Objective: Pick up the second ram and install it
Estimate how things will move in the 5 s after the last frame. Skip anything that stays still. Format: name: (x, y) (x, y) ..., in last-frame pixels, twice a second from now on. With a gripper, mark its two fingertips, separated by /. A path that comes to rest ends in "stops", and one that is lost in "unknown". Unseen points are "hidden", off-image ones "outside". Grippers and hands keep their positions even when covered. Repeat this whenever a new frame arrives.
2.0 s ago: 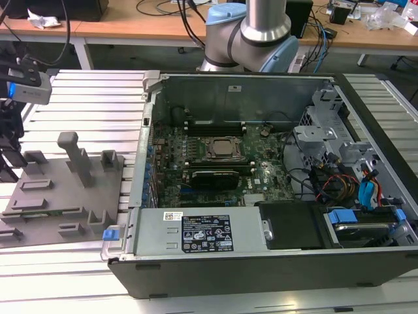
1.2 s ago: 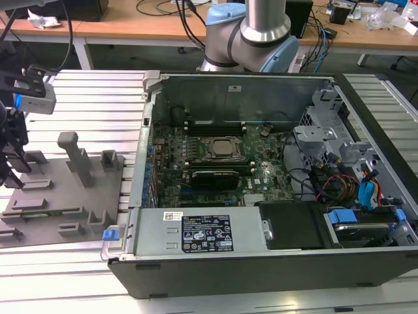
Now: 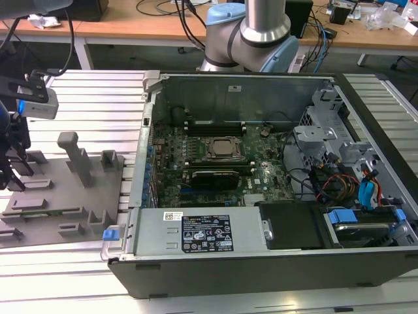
gripper: (22, 200)/(16, 215) (23, 201)/(17, 216) (24, 202)/(18, 217) (25, 204)/(19, 218) (27, 205)/(21, 219) (28, 207)/(22, 222) (28, 211)/(22, 226) (29, 212)/(23, 227) stops

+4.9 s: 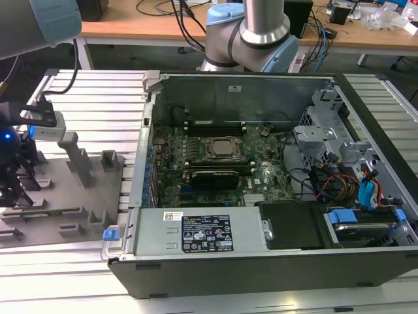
gripper: (31, 214)/(25, 228) (32, 215)/(26, 229) (33, 215)/(27, 230) (33, 216)/(27, 230) (34, 217)/(28, 232) (34, 218)/(29, 233) (36, 220)/(30, 234) (36, 221)/(31, 235) (37, 222)/(32, 236) stops

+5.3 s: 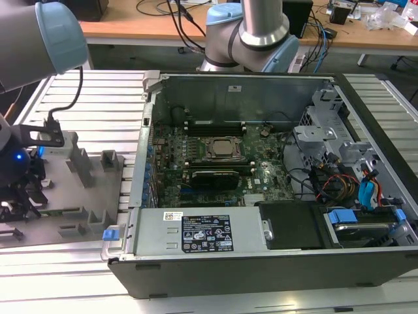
gripper: (39, 225)/(34, 239) (39, 224)/(34, 238) (40, 226)/(35, 240) (43, 229)/(38, 242) (43, 229)/(38, 243) (42, 232)/(39, 240) (41, 235)/(41, 237) stops

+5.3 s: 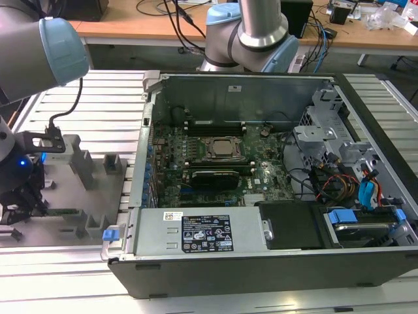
green RAM stick: (40, 213) (39, 212) (38, 210) (38, 209) (37, 208) (35, 206) (34, 204) (32, 203) (31, 202) (30, 200) (28, 198)
gripper: (39, 233)/(38, 235) (38, 232)/(37, 234) (37, 231)/(36, 233) (36, 230)/(35, 232) (34, 229)/(34, 231) (33, 228)/(32, 230) (31, 226)/(30, 228) (29, 225)/(29, 227) (28, 224)/(27, 226) (27, 223)/(26, 225) (24, 221)/(24, 223)

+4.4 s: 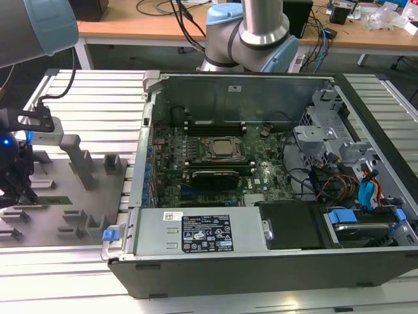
green RAM stick: (30, 201) (28, 199) (26, 196) (24, 194) (22, 191) (20, 188) (18, 185) (15, 181) (12, 177) (8, 173) (5, 168)
gripper: (27, 223)/(26, 225) (25, 221)/(24, 223) (22, 219)/(22, 221) (20, 217)/(19, 219) (18, 215)/(17, 217) (14, 212)/(13, 214) (12, 210)/(11, 212) (8, 207)/(7, 209) (4, 203)/(3, 205) outside outside

